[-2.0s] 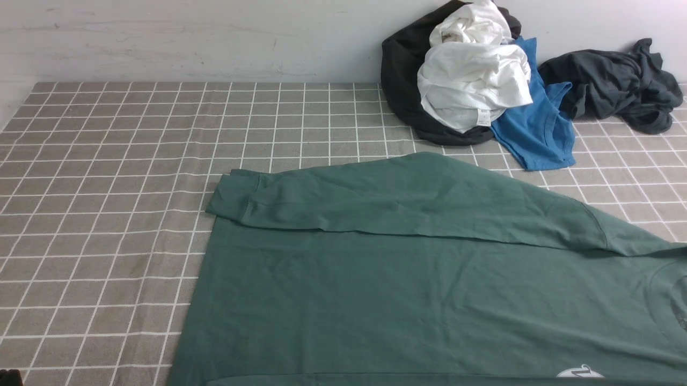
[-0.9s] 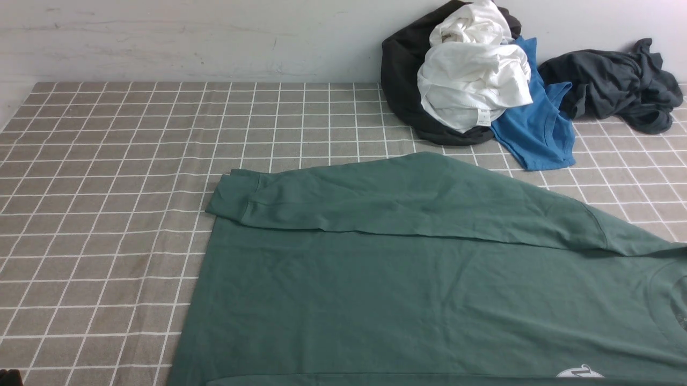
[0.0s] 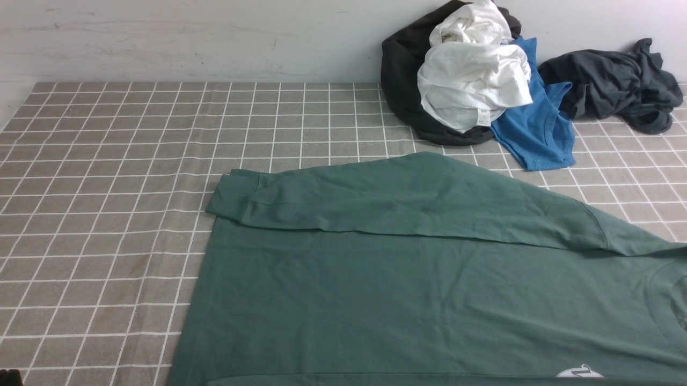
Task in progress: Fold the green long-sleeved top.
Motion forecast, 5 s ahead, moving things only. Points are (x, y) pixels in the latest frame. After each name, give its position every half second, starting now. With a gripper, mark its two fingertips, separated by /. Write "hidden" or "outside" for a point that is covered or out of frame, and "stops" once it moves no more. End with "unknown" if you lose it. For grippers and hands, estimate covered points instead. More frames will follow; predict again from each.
robot's left gripper: (12, 384)/(12, 384) (59, 364)/(59, 364) (66, 357)/(66, 357) (75, 339)/(75, 339) outside outside (212, 382)/outside (225, 380)/(228, 384) (247, 261)/(248, 262) (229, 266)/(245, 280) (225, 189)/(262, 204)
robot's right gripper: outside outside outside outside outside (659, 382)/(659, 382) outside outside (623, 385)/(623, 385) (624, 384)/(624, 384) (625, 368)/(625, 368)

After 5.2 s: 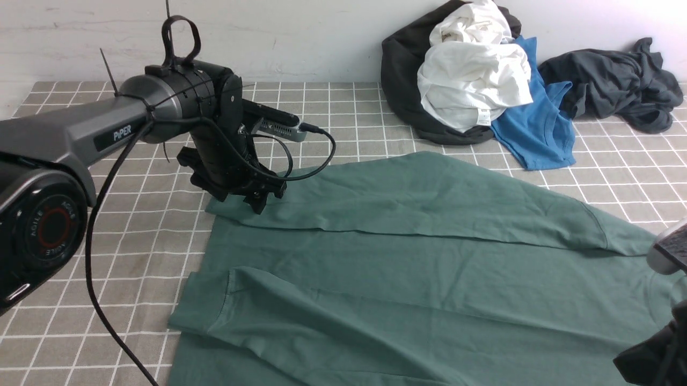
green long-sleeved top: (434, 292) (434, 292) (434, 292) (433, 292) (431, 296) (428, 299) (427, 300) (427, 300) (427, 300) (424, 301) (414, 306)
robot's left gripper: (229, 196)/(260, 207) (241, 215)/(247, 217) (231, 211)/(258, 220) (242, 211)/(244, 211) (200, 226)/(202, 226) (175, 361)/(182, 363) outside outside outside outside outside
robot's right gripper: (627, 367)/(627, 367) (627, 366)/(627, 366) (627, 365)/(627, 365) (627, 364)/(627, 364) (639, 385)/(639, 385) outside outside outside outside outside outside

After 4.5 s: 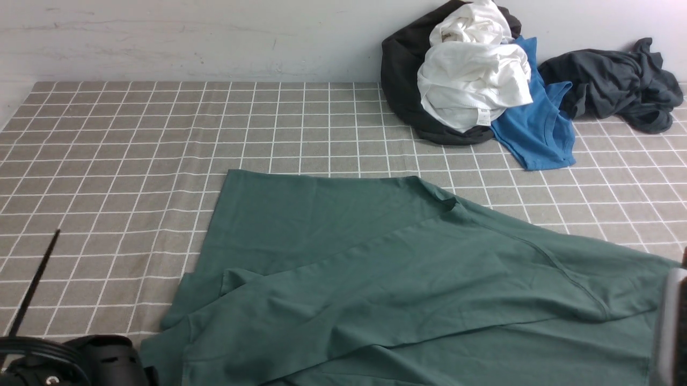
green long-sleeved top: (423, 302) (413, 307) (408, 309) (408, 309) (408, 292) (410, 257) (409, 249) (406, 254) stops
robot's left gripper: outside outside outside outside outside (179, 178)/(180, 180) (201, 183)/(207, 190) (167, 160)/(198, 177) (215, 195)/(218, 197) (213, 192)/(213, 192) (249, 232)/(249, 232)
robot's right gripper: outside outside outside outside (617, 366)/(617, 364) (586, 198)/(587, 197) (541, 208)/(544, 204) (491, 203)/(511, 191) (434, 246)/(442, 240) (476, 143)/(482, 142) (473, 168)/(479, 166)

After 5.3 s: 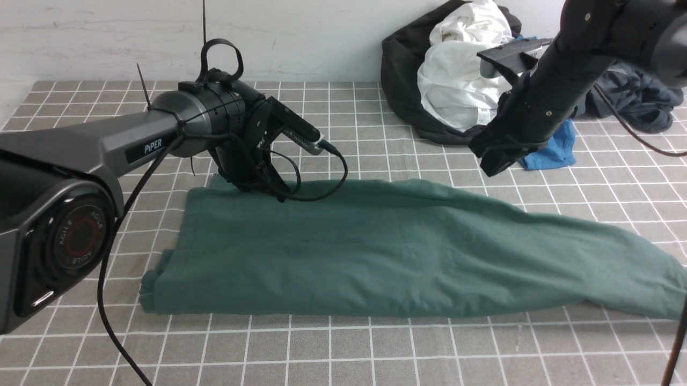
green long-sleeved top: (401, 252) (401, 252) (401, 252) (401, 252) (404, 253) (419, 253) (419, 251) (366, 257) (351, 267) stops
robot's left gripper: (249, 184)/(249, 184) (217, 175)/(217, 175) (209, 266)/(209, 266) (214, 282)/(214, 282) (214, 282)/(214, 282) (207, 295)/(207, 295) (159, 192)/(159, 193) (26, 204)/(26, 204) (23, 266)/(23, 266) (29, 267)/(29, 267) outside
robot's right gripper: (486, 170)/(491, 167) (528, 152)/(535, 149) (633, 254)/(642, 252) (680, 260)/outside (649, 288)/outside outside (563, 103)/(570, 101) (281, 185)/(286, 182) (221, 202)/(252, 190) (289, 270)/(324, 250) (306, 205)/(339, 184)

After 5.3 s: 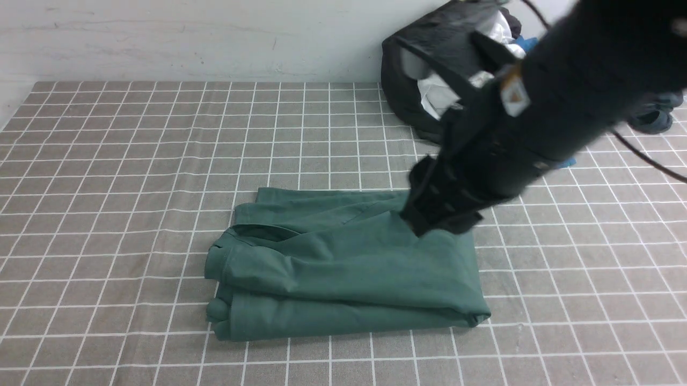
robot's right gripper: (416, 215)/(443, 192) (626, 255)/(632, 249) outside (665, 279)/(665, 279) outside outside stops

